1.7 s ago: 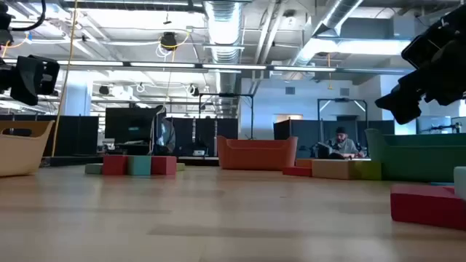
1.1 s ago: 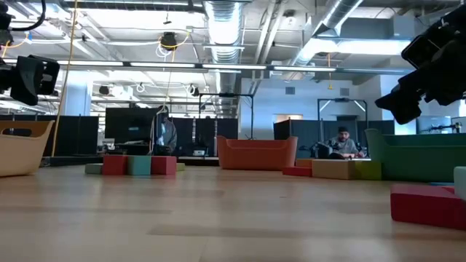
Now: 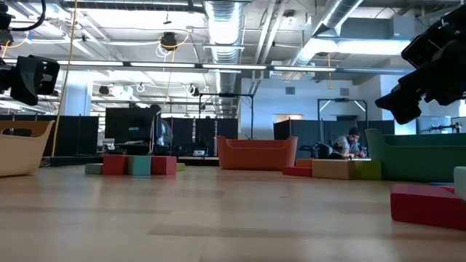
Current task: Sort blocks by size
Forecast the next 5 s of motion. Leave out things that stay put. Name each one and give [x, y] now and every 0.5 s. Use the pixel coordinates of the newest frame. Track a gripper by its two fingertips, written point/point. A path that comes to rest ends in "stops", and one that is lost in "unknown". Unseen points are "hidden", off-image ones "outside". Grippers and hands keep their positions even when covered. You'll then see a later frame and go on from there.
robot's right gripper: [400, 88]/[375, 109] [400, 88]/[375, 109] [400, 88]/[375, 109] [400, 88]/[375, 109] [400, 88]/[375, 109] [400, 88]/[375, 109] [396, 90]/[373, 110] [391, 68]/[368, 92] outside/[360, 31] outside [300, 45]/[287, 59]

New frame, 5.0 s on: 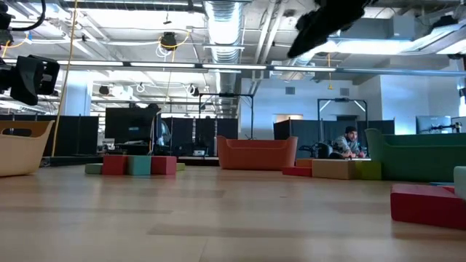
flat red block: [298, 172] [298, 172] [291, 172] [284, 172] [284, 172] [284, 172] [283, 172] [279, 172] [279, 173] [284, 151] [323, 113]
robot's right gripper: [300, 45]/[287, 59] [308, 146]/[298, 145] [302, 170]/[298, 168] [280, 144]/[273, 150] [298, 150]/[280, 144] [290, 155]/[261, 141] [298, 169]/[267, 157] [292, 186]/[261, 173] [291, 187]/[267, 179] [289, 174]/[272, 168] [349, 114]/[337, 111]

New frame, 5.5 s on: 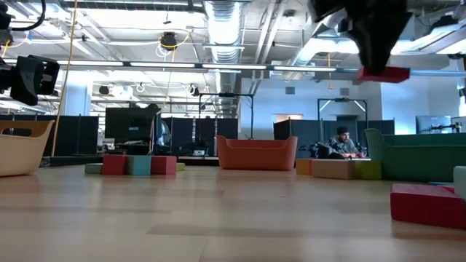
flat red block: [384, 74] [422, 107] [433, 135] hidden hidden hidden hidden hidden hidden hidden hidden
robot's right gripper: [379, 77]/[371, 76] [418, 103]/[414, 102] [424, 142]/[430, 139] [419, 146]/[430, 140] [429, 136]/[438, 137] [457, 169]/[463, 160] [438, 168]/[448, 166] [429, 168]/[437, 168] [415, 167]/[424, 168] [413, 167]/[425, 168] [399, 144]/[431, 146]

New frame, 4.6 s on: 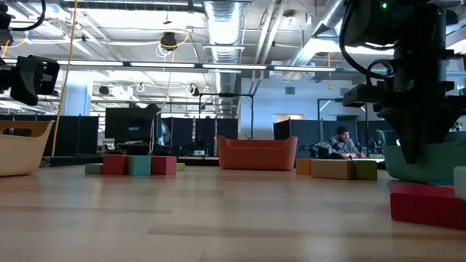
flat red block: [433, 206] [433, 206] [433, 206] [433, 206] [433, 206] [433, 206] [391, 197] [349, 189] [332, 186] [332, 186] [325, 175]
robot's right gripper: [409, 165]/[425, 167] [391, 133]/[424, 136] [317, 78]/[341, 99] outside/[263, 56] [424, 66]/[368, 118] outside/[401, 172] outside/[413, 196] [320, 185]/[314, 177] [324, 149]/[306, 142] [358, 186]/[322, 169] [345, 202]/[320, 191]

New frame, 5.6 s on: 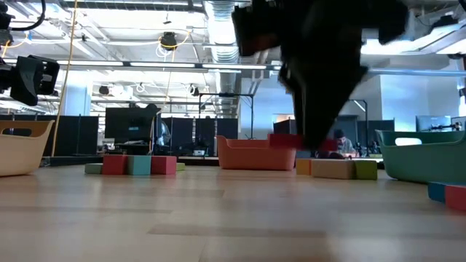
flat red block: [303, 143] [326, 84] [374, 68] [413, 88] [435, 126] hidden hidden hidden hidden hidden hidden
robot's left gripper: [24, 90]/outside [24, 90]/outside [24, 90]/outside [24, 90]/outside [24, 90]/outside [24, 90]/outside [24, 90]/outside [24, 90]/outside [24, 90]/outside [33, 89]/outside [71, 73]/[22, 70]
robot's right gripper: [314, 148]/[307, 145] [348, 84]/[347, 81] [382, 68]/[382, 67] [419, 89]/[419, 86] [438, 134]/[445, 133] [445, 148]/[461, 147] [412, 125]/[432, 129] [379, 62]/[391, 83] outside/[378, 44] outside/[459, 61] outside

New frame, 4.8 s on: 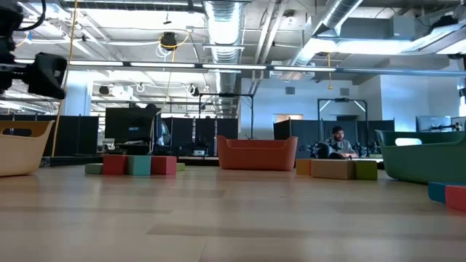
pale teal block: hidden hidden hidden hidden [463, 198] [460, 199] [447, 204] stops
coral red block: [459, 198] [459, 198] [459, 198] [459, 198] [458, 198] [446, 200] [417, 201] stops
flat orange block: hidden hidden hidden hidden hidden hidden hidden [453, 44] [435, 55] [437, 106] [438, 136]
robot's left gripper: [57, 85]/outside [78, 32]/[29, 10] outside outside [88, 47]/[24, 23] [113, 67]/[70, 53] [117, 69]/[78, 56] [118, 75]/[80, 68] [133, 105]/[112, 105] [127, 114]/[105, 114] [124, 130]/[113, 133]
robot's right gripper: outside outside outside outside outside outside outside outside [445, 60]/[463, 60] [437, 119]/[456, 120] [449, 158]/outside

